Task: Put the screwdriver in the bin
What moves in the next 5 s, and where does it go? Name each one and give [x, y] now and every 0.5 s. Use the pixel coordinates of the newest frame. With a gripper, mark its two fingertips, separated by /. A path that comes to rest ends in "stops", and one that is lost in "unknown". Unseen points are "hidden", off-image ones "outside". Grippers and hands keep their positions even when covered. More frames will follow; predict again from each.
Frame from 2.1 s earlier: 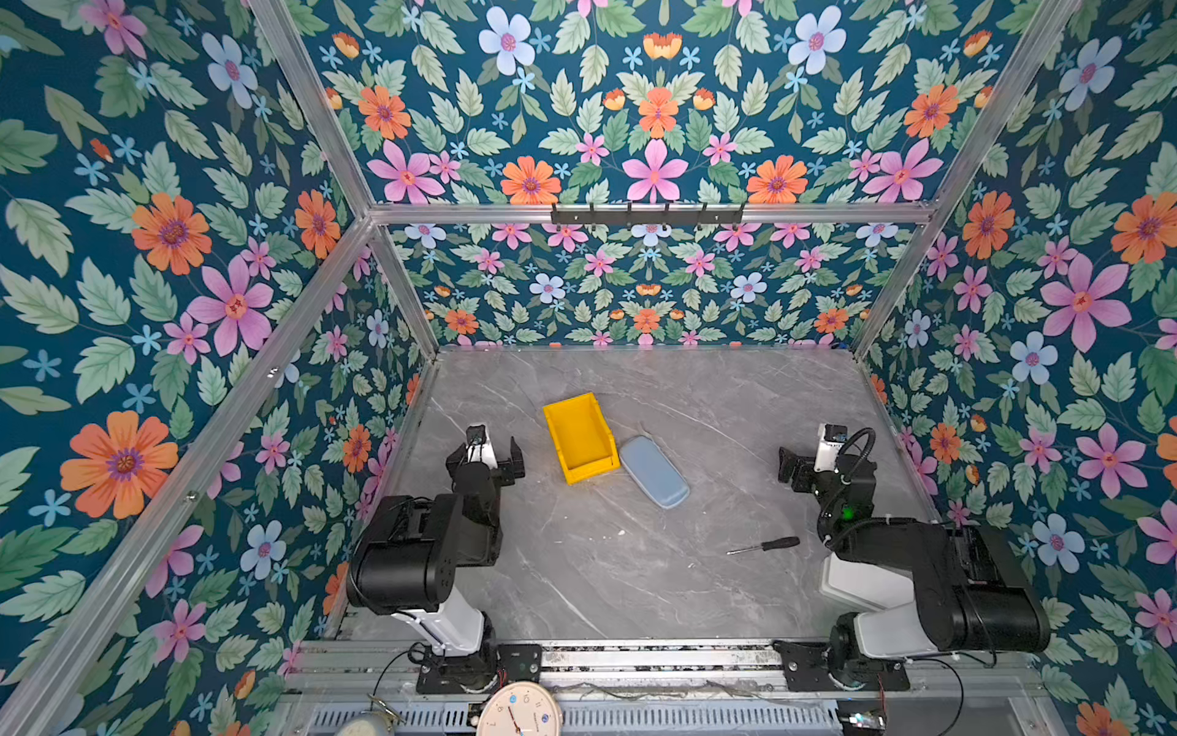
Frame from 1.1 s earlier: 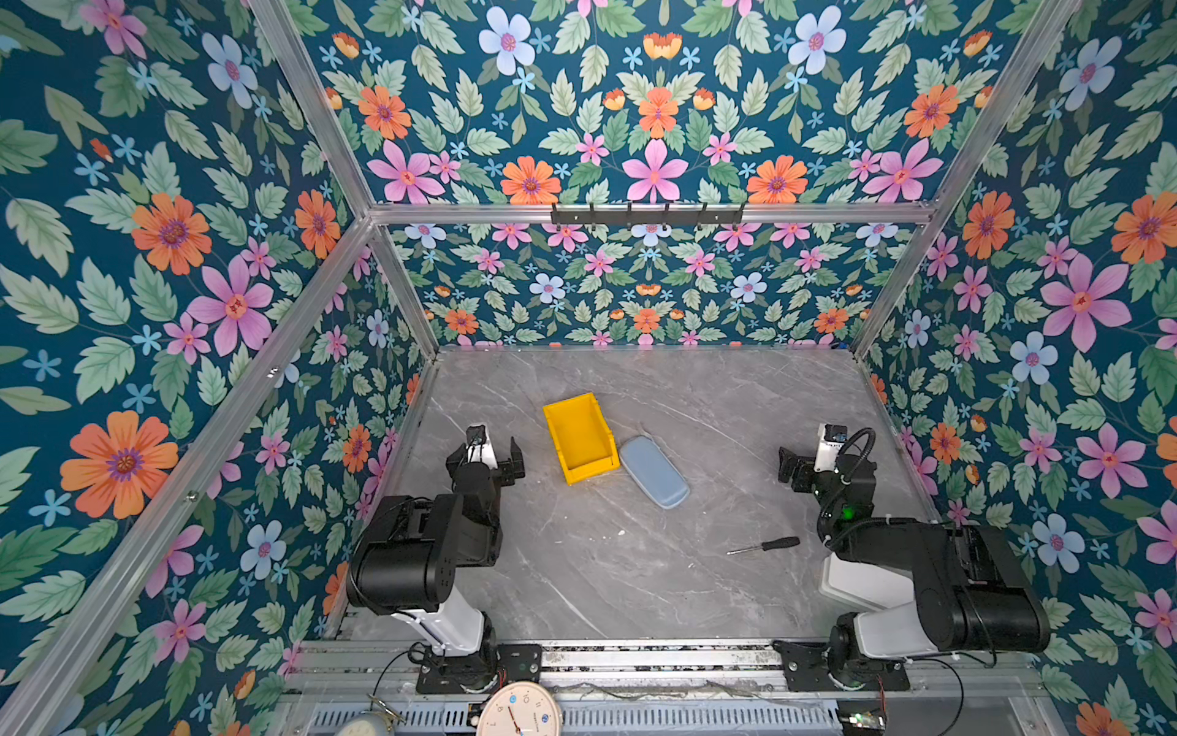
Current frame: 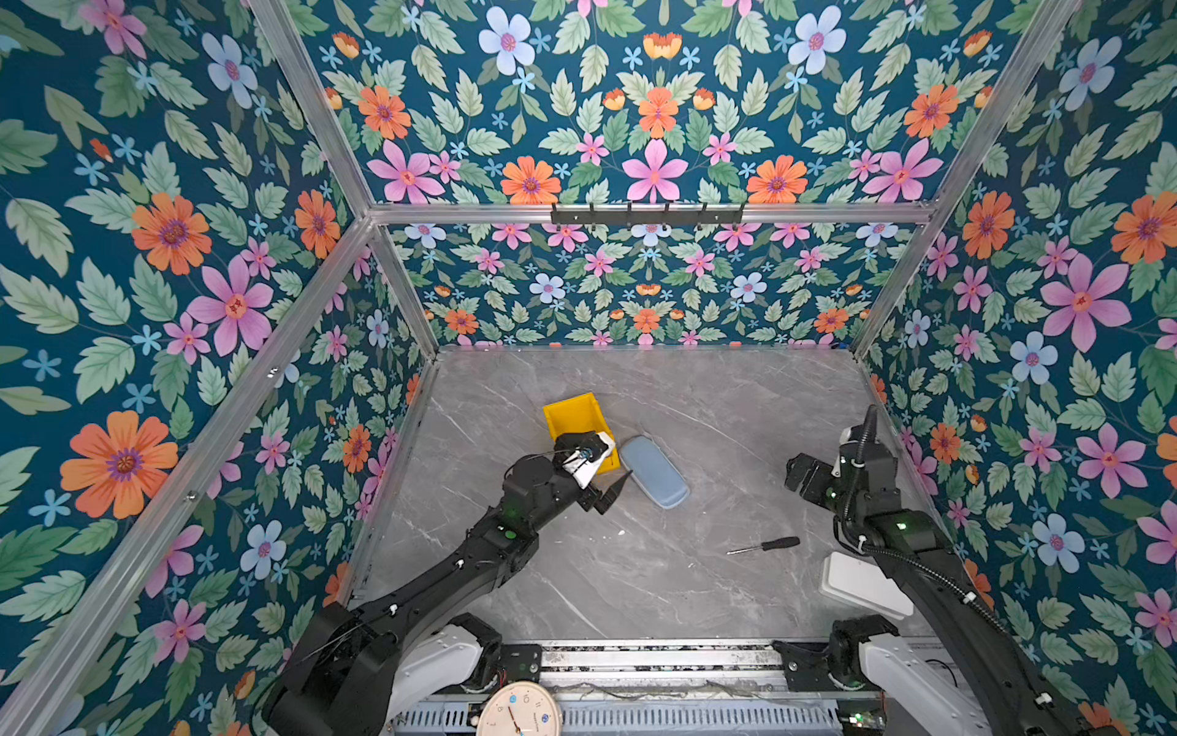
black-handled screwdriver: [769, 545] [769, 545] [769, 546] [772, 553] [775, 558] [776, 548] [765, 497] [736, 459] [701, 456] [689, 455] [680, 453]
robot's left gripper: [596, 434]/[630, 471] [656, 482]/[673, 534] [658, 492]/[672, 545] [660, 499]/[674, 552] [662, 501]/[675, 553] [664, 497]/[681, 548] [677, 478]/[700, 515] [682, 466]/[705, 496] [684, 457]/[702, 478] [690, 458]/[699, 470] [694, 462]/[696, 465]
robot's right gripper: [789, 463]/[835, 483] [772, 508]/[819, 536] [775, 526]/[806, 558] [777, 537]/[798, 561] [786, 550]/[791, 556] [787, 535]/[793, 542] [773, 473]/[780, 476] [727, 444]/[734, 442] [694, 446]/[700, 442] [684, 448]/[689, 444] [684, 448]/[689, 444]

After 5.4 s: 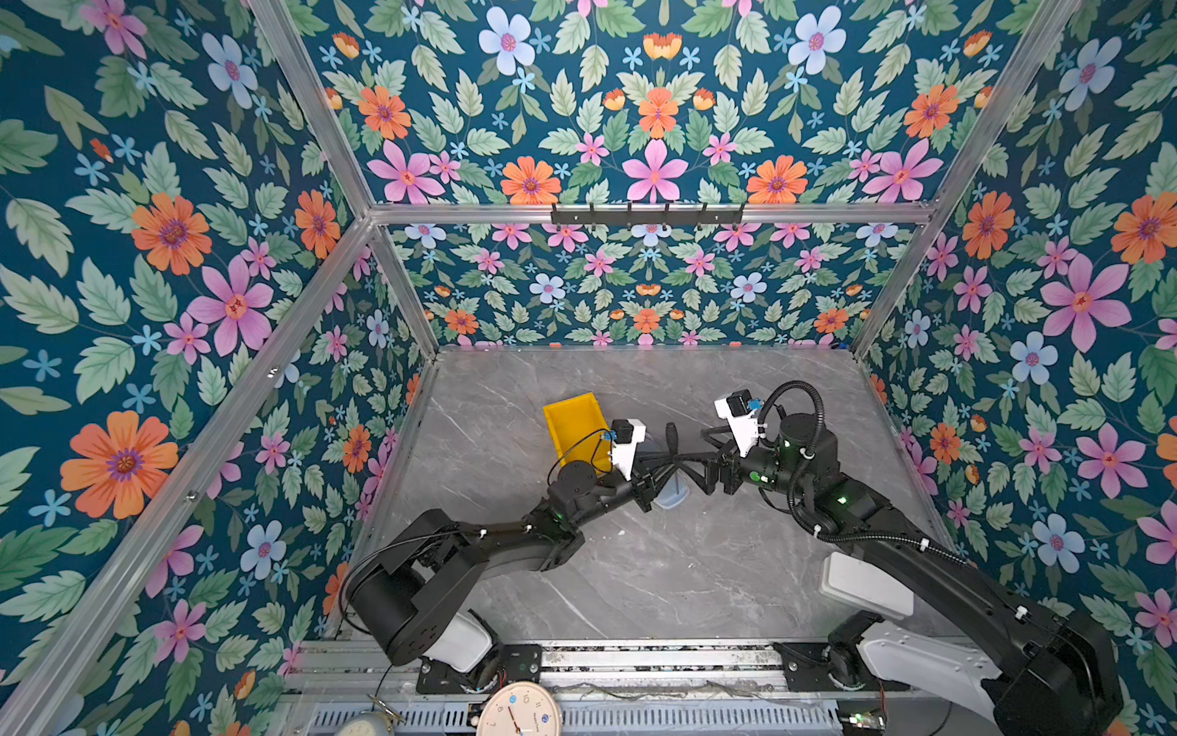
black-handled screwdriver: [673, 451] [612, 427] [579, 414] hidden hidden hidden hidden [583, 438] stops
robot's left gripper: [677, 455]/[680, 458] [612, 428]/[617, 428] [581, 431]/[586, 429] [576, 430]/[581, 429] [576, 438]/[582, 437] [570, 437]/[587, 435] [562, 418]/[591, 415] [537, 408]/[584, 409] [503, 442]/[551, 443] [466, 461]/[514, 456] [463, 455]/[509, 448]
robot's right gripper: [675, 457]/[701, 434] [655, 473]/[680, 439] [637, 484]/[661, 445] [640, 485]/[663, 446] [640, 488]/[664, 449] [643, 485]/[668, 447] [649, 476]/[678, 440] [672, 460]/[704, 430] [740, 444]/[782, 432] [782, 453]/[828, 455] [780, 455]/[823, 458]

